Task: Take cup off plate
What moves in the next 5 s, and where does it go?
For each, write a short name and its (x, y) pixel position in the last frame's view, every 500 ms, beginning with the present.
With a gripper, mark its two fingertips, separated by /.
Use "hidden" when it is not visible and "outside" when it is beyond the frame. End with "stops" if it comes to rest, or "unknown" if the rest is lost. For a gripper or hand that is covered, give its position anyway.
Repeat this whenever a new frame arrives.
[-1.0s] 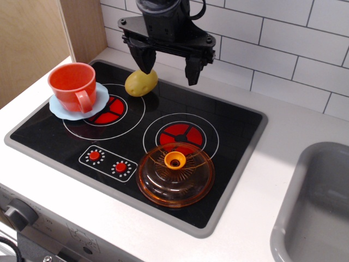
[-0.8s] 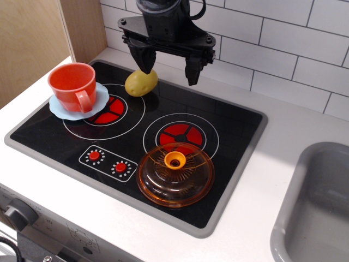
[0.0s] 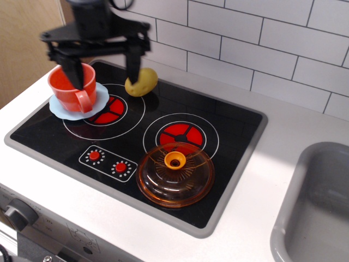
red cup: (74, 87) (74, 87) (74, 87) (74, 87) (78, 87) (99, 77) (129, 92) (147, 108) (153, 116) stops
black robot gripper: (79, 90)/(133, 83) (61, 103)/(112, 91) (61, 122)/(108, 105) (72, 121)/(111, 110) (90, 118)/(107, 113) (111, 109)/(128, 105) (138, 125)/(155, 121) (155, 146)/(174, 142) (158, 157)/(184, 152) (145, 140)/(191, 131) (137, 119)/(192, 106)

